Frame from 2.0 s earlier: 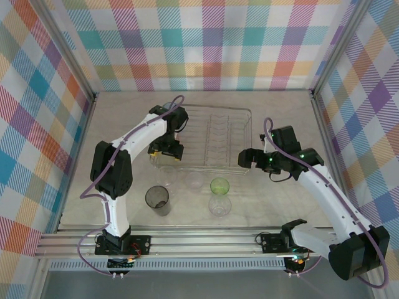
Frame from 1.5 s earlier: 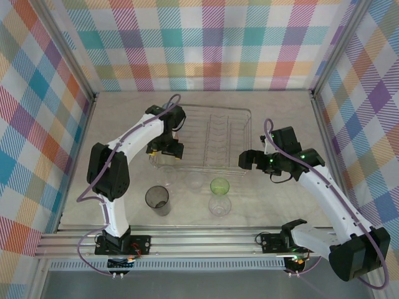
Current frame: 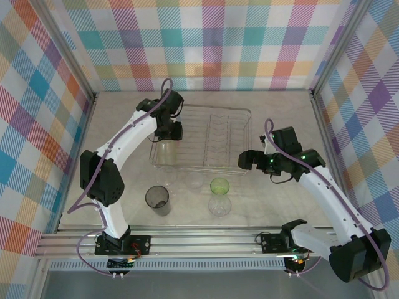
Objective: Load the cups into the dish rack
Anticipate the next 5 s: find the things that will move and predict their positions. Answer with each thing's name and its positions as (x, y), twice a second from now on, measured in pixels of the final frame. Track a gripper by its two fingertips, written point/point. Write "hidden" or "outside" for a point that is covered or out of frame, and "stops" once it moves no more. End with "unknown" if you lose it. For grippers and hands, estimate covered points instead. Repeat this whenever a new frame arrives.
tall clear cup: (167, 180) (167, 180) (167, 180) (167, 180) (167, 180) (167, 180) (167, 180) (169, 180) (178, 173) (188, 161) (197, 147)
robot's left gripper: (169, 137)/(177, 137) (165, 144)/(173, 143) (159, 150)/(172, 148) (142, 140)/(163, 135) (116, 160)/(139, 149) (118, 164)/(139, 152) (119, 166)/(140, 154) (119, 167)/(141, 155) (120, 168)/(141, 156) (127, 154)/(144, 145) (178, 138)/(189, 134)
robot's right gripper: (240, 163)/(260, 166) (240, 162)/(260, 166) (240, 162)/(260, 167) (228, 170)/(246, 172) (188, 175)/(206, 173) (171, 175)/(186, 171) (173, 175)/(184, 171) (177, 176)/(182, 174) (185, 171)/(185, 170) (227, 147)/(227, 147) (229, 131)/(229, 131)

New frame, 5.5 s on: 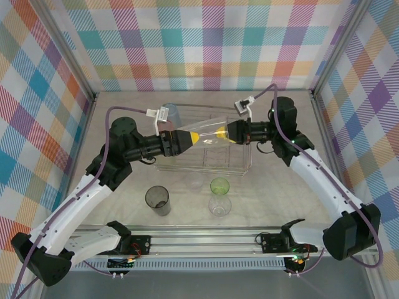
wire dish rack: (203, 140) (203, 140) (203, 140) (203, 140) (203, 140) (201, 141) (199, 144) (197, 147) stops
blue cup: (171, 118) (171, 118) (171, 118) hidden hidden hidden hidden (165, 128) stops
pink cup: (168, 135) (168, 135) (168, 135) hidden hidden hidden hidden (163, 144) stops
pale yellow cup: (166, 153) (166, 153) (166, 153) (166, 153) (166, 153) (165, 155) (163, 160) (161, 164) stops
tall clear cup: (206, 133) (205, 134) (188, 134) (187, 134) (185, 133) (184, 132) (184, 127) stops
robot's left gripper: (190, 137)/(199, 137) (191, 136)/(196, 137) (171, 138)/(182, 136) (165, 143)/(180, 140) (168, 143)/(184, 142) (170, 134)/(186, 134) (175, 128)/(191, 130) (179, 126)/(194, 128) (179, 129)/(193, 133) (175, 128)/(190, 131) (176, 124)/(196, 129)
robot's right gripper: (217, 134)/(217, 134) (213, 132)/(213, 134) (229, 134)/(245, 142) (250, 157)/(259, 158) (250, 159)/(250, 159) (250, 160)/(250, 160) (248, 163)/(248, 163) (248, 165)/(248, 165) (247, 165)/(249, 165) (246, 172)/(258, 170) (247, 172)/(263, 169)

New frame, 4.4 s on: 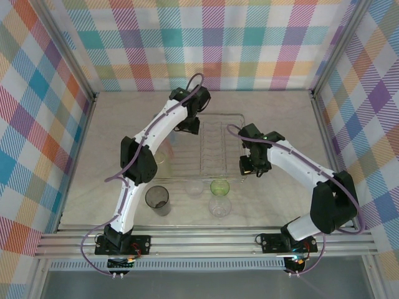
smoky grey cup: (158, 201) (158, 201) (158, 201) (158, 201) (158, 201) (158, 201) (161, 201) (179, 187) (203, 160) (203, 146) (201, 143)
robot's left gripper: (175, 128)/(190, 131) (176, 126)/(194, 129) (177, 121)/(199, 126) (143, 124)/(170, 124) (89, 168)/(110, 154) (92, 179)/(112, 165) (92, 185)/(112, 171) (96, 185)/(118, 172) (143, 162)/(163, 156) (181, 147)/(195, 146) (188, 146)/(198, 145)
robot's right gripper: (246, 171)/(256, 170) (247, 172)/(262, 169) (245, 173)/(260, 171) (226, 177)/(241, 173) (172, 192)/(186, 186) (162, 193)/(173, 188) (168, 193)/(172, 191) (181, 195)/(181, 195) (233, 149)/(233, 149) (225, 137)/(225, 137) (215, 142)/(215, 142)

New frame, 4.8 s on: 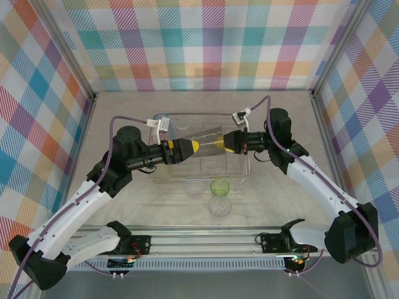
smoky grey cup: (202, 143) (200, 144) (195, 144) (183, 140) (186, 140) (187, 140) (188, 141) (186, 143) (183, 143) stops
robot's left gripper: (187, 145)/(198, 145) (190, 146)/(196, 146) (175, 149)/(186, 147) (162, 142)/(179, 141) (169, 138)/(185, 141) (173, 141)/(188, 145) (176, 137)/(190, 142) (175, 137)/(189, 142) (169, 133)/(190, 141) (167, 126)/(190, 133) (149, 141)/(174, 141)
robot's right gripper: (216, 143)/(216, 143) (214, 142)/(214, 143) (221, 144)/(234, 150) (248, 157)/(268, 159) (249, 160)/(270, 163) (249, 161)/(270, 164) (247, 163)/(268, 166) (246, 167)/(267, 170) (243, 173)/(260, 177) (231, 202)/(245, 202) (224, 205)/(236, 204)

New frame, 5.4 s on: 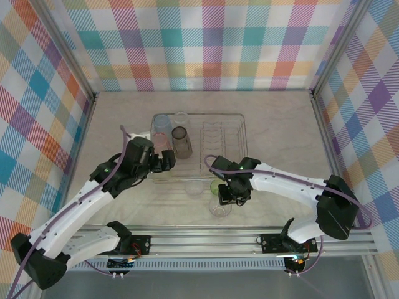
clear faceted cup: (220, 206) (221, 202) (222, 180) (221, 150) (214, 145) (209, 142) (205, 139) (204, 145) (203, 147) (202, 149) (199, 147)
robot's left gripper: (147, 158)/(170, 155) (144, 161)/(166, 157) (154, 157)/(174, 155) (184, 153)/(196, 153) (197, 150)/(205, 152) (198, 146)/(206, 147) (195, 143)/(206, 144) (193, 147)/(205, 152) (191, 150)/(203, 157) (198, 150)/(207, 157) (200, 152)/(208, 155)
robot's right gripper: (225, 202)/(233, 201) (229, 204)/(230, 204) (241, 175)/(241, 176) (232, 150)/(232, 150) (221, 151)/(221, 151) (218, 147)/(218, 147) (215, 143)/(215, 143) (214, 148)/(214, 148) (213, 154)/(213, 154) (211, 152)/(211, 152) (208, 149)/(209, 152)

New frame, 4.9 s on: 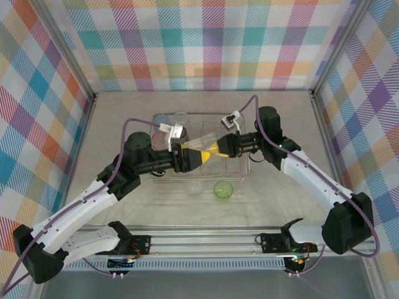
clear faceted cup: (201, 148) (189, 145) (187, 153) (186, 160) (184, 165) stops
robot's left gripper: (200, 151)/(208, 155) (183, 151)/(197, 151) (172, 161)/(190, 162) (176, 163)/(193, 167) (177, 163)/(192, 170) (172, 160)/(192, 170) (170, 154)/(193, 162) (158, 149)/(183, 152) (159, 159)/(182, 160) (185, 181)/(202, 183) (203, 191)/(221, 192)
robot's right gripper: (209, 151)/(209, 151) (221, 148)/(234, 152) (246, 154)/(266, 158) (246, 157)/(267, 161) (246, 159)/(267, 161) (244, 163)/(265, 165) (240, 180)/(257, 182) (234, 192)/(249, 192) (227, 191)/(240, 190) (243, 181)/(266, 181) (251, 182)/(275, 183)

